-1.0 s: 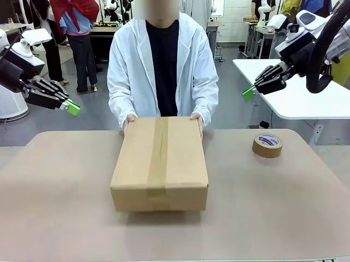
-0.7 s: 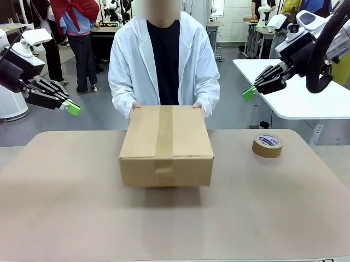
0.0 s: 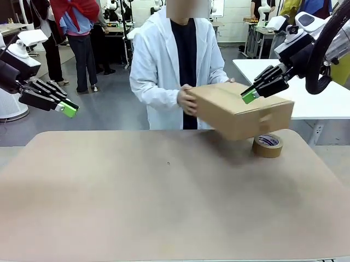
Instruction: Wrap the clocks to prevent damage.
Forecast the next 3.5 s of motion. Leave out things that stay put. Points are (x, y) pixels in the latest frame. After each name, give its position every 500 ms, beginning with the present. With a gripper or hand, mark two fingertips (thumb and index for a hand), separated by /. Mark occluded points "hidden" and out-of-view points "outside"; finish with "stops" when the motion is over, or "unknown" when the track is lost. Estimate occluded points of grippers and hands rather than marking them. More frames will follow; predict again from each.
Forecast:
taped cardboard box: (240, 110) (262, 98) (285, 87) (300, 81) (305, 84) (310, 87) stops
hand on the left: (192, 87)/(196, 99) (223, 86)/(230, 95) (254, 84)/(263, 92) (272, 81)/(283, 89) (284, 82)/(296, 90) (294, 83)/(306, 91) stops
hand on the right: (227, 82)/(236, 86) (240, 75)/(247, 80) (253, 68)/(259, 73) (263, 65)/(268, 70) (271, 69)/(276, 74) (277, 71)/(282, 77) stops
robot's left gripper: (68, 116)/(78, 107) (66, 116)/(77, 107) (64, 117)/(77, 106) (64, 117)/(77, 106) (59, 98)/(71, 90) (42, 88)/(51, 81) (43, 95)/(50, 88) (42, 95)/(50, 88)
robot's right gripper: (244, 93)/(247, 102) (246, 96)/(248, 105) (247, 97)/(251, 106) (247, 97)/(251, 106) (257, 87)/(260, 95) (290, 72)/(292, 76) (295, 79)/(296, 82) (294, 78)/(295, 81)

